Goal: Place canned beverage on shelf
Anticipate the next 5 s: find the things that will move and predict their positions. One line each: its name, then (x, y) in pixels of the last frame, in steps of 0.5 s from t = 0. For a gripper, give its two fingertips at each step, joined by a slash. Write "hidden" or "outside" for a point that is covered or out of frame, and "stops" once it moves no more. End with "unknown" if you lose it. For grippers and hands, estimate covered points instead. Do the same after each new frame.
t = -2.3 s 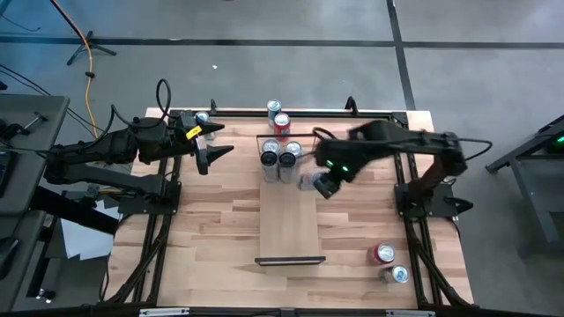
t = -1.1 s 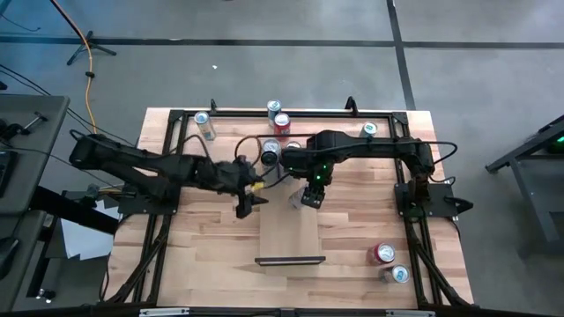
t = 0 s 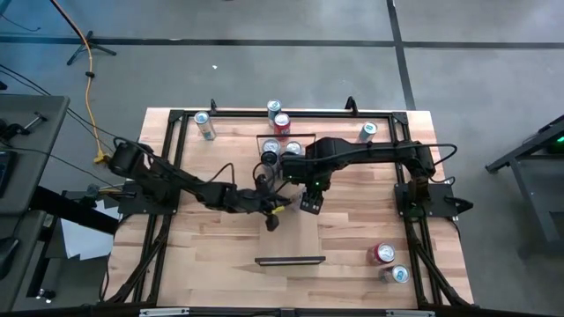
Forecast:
robot's left gripper: (289, 202)/(289, 202) (291, 204)/(291, 204) (291, 206)/(291, 206) (291, 207)/(291, 207) (291, 208)/(291, 208) (291, 208)/(291, 208) (287, 211)/(287, 211) (273, 206)/(273, 206) (250, 182)/(250, 182) (236, 165)/(236, 165) (236, 166)/(236, 166)
robot's right gripper: (311, 202)/(316, 189) (308, 202)/(312, 188) (298, 203)/(304, 189) (299, 203)/(304, 188) (299, 203)/(304, 188) (300, 203)/(305, 186) (301, 205)/(306, 183) (298, 192)/(302, 167) (315, 191)/(318, 166) (309, 215)/(310, 194) (306, 221)/(305, 206)

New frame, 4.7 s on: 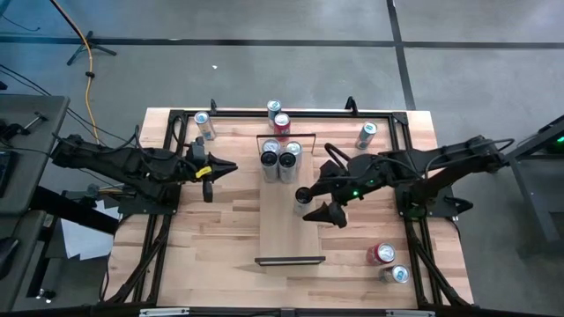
silver can with black top: (303, 202) (303, 202) (303, 202) (303, 201) (303, 200) (303, 197) hidden hidden hidden hidden (304, 170)
robot's right gripper: (303, 216)/(303, 196) (309, 223)/(309, 221) (306, 226)/(306, 226) (302, 221)/(302, 221) (301, 213)/(301, 213) (299, 202)/(299, 202) (299, 194)/(299, 194) (298, 186)/(298, 186) (298, 182)/(298, 182) (297, 178)/(297, 178) (296, 184)/(296, 184)

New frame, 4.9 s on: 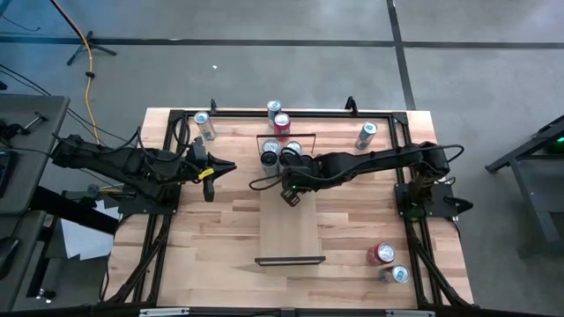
robot's left gripper: (235, 164)/(235, 164) (233, 163)/(233, 163) (232, 153)/(232, 153) (232, 153)/(232, 153) (232, 154)/(232, 154) (232, 153)/(232, 156) (231, 149)/(232, 153) (217, 126)/(227, 138) (220, 129)/(229, 145) (230, 149)/(230, 169) (229, 148)/(230, 167)
robot's right gripper: (295, 182)/(295, 182) (323, 174)/(323, 174) (323, 167)/(323, 167) (321, 170)/(321, 170) (321, 172)/(321, 172) (321, 172)/(321, 172) (321, 172)/(321, 172) (321, 172)/(321, 172) (321, 172)/(321, 172) (321, 172)/(321, 172) (320, 164)/(322, 153)

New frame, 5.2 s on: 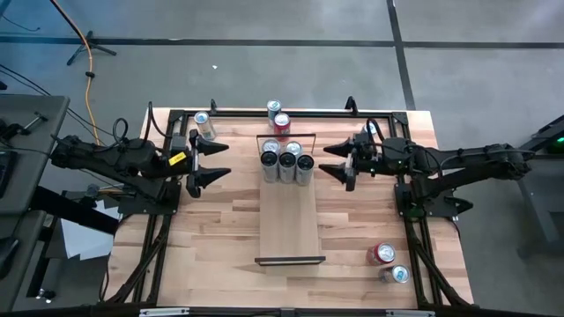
robot's left gripper: (229, 148)/(230, 167) (229, 146)/(230, 165) (201, 111)/(216, 115) (188, 110)/(206, 112) (190, 113)/(208, 114) (193, 123)/(209, 122) (192, 121)/(209, 120) (195, 120)/(210, 119) stops

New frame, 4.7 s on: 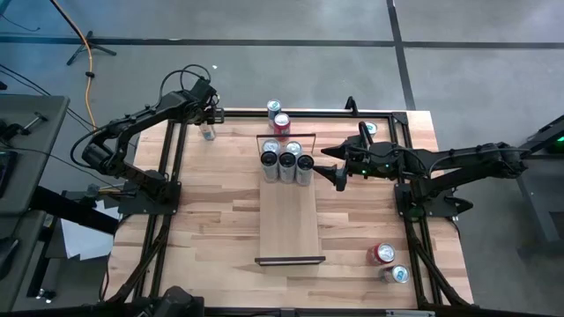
slim silver can with silver top: (205, 126) (205, 126) (205, 126) (205, 126) (207, 109) (210, 85) (212, 81) (226, 106) (242, 137) (258, 167) (268, 185)
robot's left gripper: (198, 120)/(207, 120) (198, 120)/(207, 120) (197, 120)/(207, 120) (197, 120)/(207, 120) (200, 113)/(210, 112) (201, 76)/(208, 77) (197, 75)/(202, 79) (215, 99)/(214, 107) (235, 130)/(235, 141) (259, 168)/(261, 181) (269, 184)/(270, 196)
robot's right gripper: (313, 166)/(320, 151) (313, 166)/(320, 151) (314, 168)/(321, 152) (314, 168)/(321, 152) (314, 168)/(321, 152) (314, 167)/(321, 153) (314, 167)/(321, 153) (313, 165)/(321, 152) (317, 153)/(323, 139) stops

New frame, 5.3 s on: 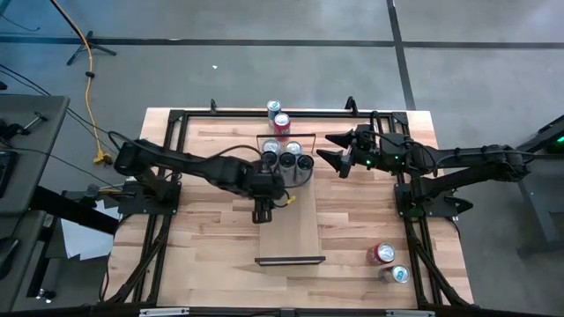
robot's left gripper: (271, 189)/(272, 201) (273, 190)/(275, 202) (274, 190)/(277, 202) (274, 186)/(277, 202) (278, 184)/(281, 202) (283, 162)/(283, 184) (249, 150)/(250, 167) (237, 142)/(238, 157) stops
robot's right gripper: (317, 149)/(325, 136) (317, 151)/(325, 138) (317, 151)/(325, 138) (317, 151)/(324, 139) (317, 152)/(324, 139) (317, 154)/(324, 141) (317, 153)/(323, 140) (317, 161)/(320, 145) (296, 200)/(296, 199) (282, 212)/(282, 212) (278, 212)/(278, 212)

